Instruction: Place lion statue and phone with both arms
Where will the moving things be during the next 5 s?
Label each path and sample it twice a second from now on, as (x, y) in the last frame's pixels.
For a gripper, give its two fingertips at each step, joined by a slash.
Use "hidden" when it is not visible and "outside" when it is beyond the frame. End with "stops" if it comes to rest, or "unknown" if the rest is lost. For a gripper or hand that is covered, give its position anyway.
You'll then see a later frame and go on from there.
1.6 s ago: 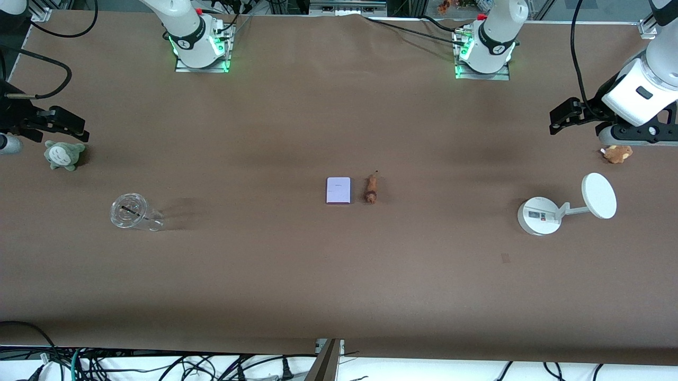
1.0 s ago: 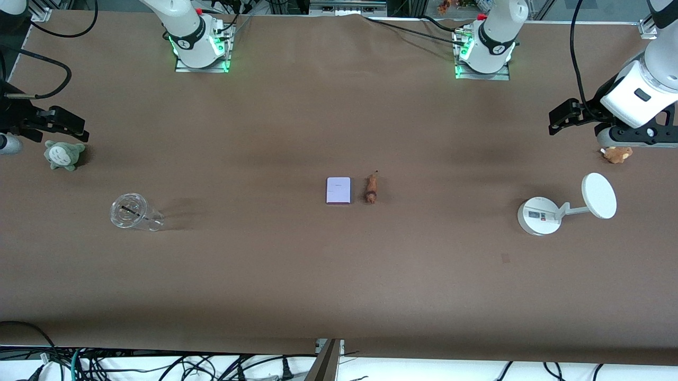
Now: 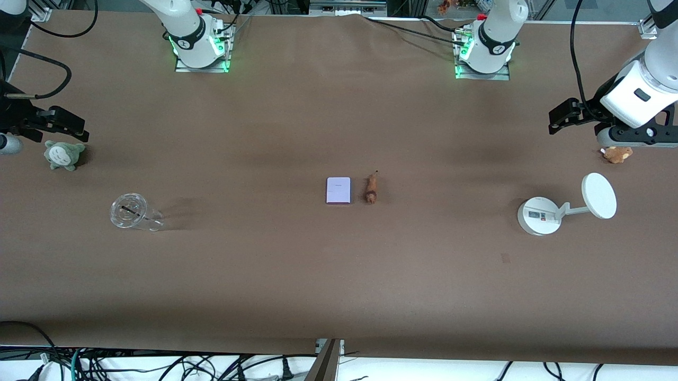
robot's left gripper: (551, 130)/(593, 131) (537, 130)/(578, 133) (453, 146)/(489, 157) (393, 183)/(424, 194) (360, 188)/(388, 195) (350, 182)/(376, 189) (358, 187)/(373, 191) (376, 193)/(387, 197) (439, 160)/(451, 164) (494, 184)/(506, 185) (502, 210)/(514, 211)
robot's right gripper: (44, 139)/(86, 138) (44, 139)/(86, 138) (44, 139)/(86, 139) (58, 149)/(98, 149) (66, 154)/(105, 154) (82, 161)/(120, 160) (144, 177)/(180, 174) (218, 194)/(252, 192) (269, 194)/(300, 194) (308, 193)/(337, 192) (323, 192)/(351, 191)

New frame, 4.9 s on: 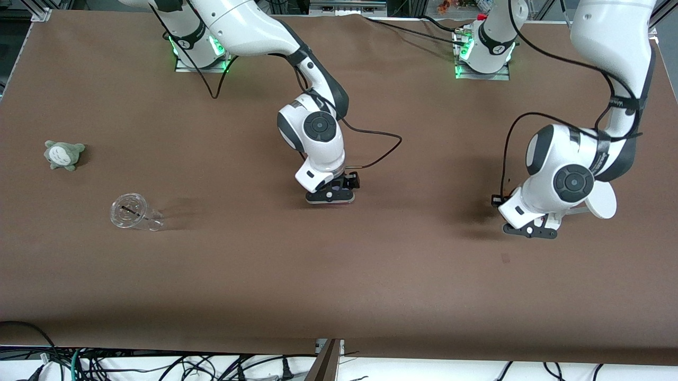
lavender phone: (338, 189) (338, 189) (338, 189) (338, 189) (324, 202) (280, 222) (219, 240) (202, 233) (195, 228) stops
robot's left gripper: (500, 206)/(512, 207) (502, 213)/(513, 214) (496, 214)/(510, 214) (498, 210)/(528, 211) (534, 198)/(571, 199) (581, 163)/(626, 164) (589, 135)/(633, 135) (582, 130)/(626, 130) stops
robot's right gripper: (321, 192)/(349, 191) (324, 191)/(352, 190) (325, 193)/(352, 191) (327, 193)/(350, 192) (325, 199)/(348, 199) (263, 230)/(288, 230) (201, 242)/(226, 241) (182, 236)/(207, 235) (182, 230)/(207, 229) stops

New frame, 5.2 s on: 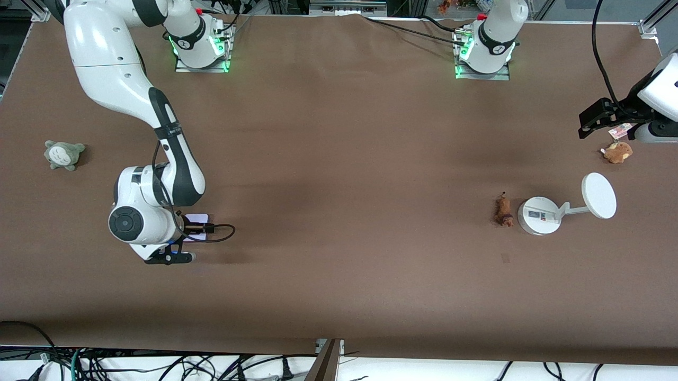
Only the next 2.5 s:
robot's right gripper: (180, 230)/(207, 229) (165, 244)/(196, 242) (119, 224)/(155, 222) (81, 185)/(121, 184) (49, 143)/(91, 143) (44, 124)/(86, 126)

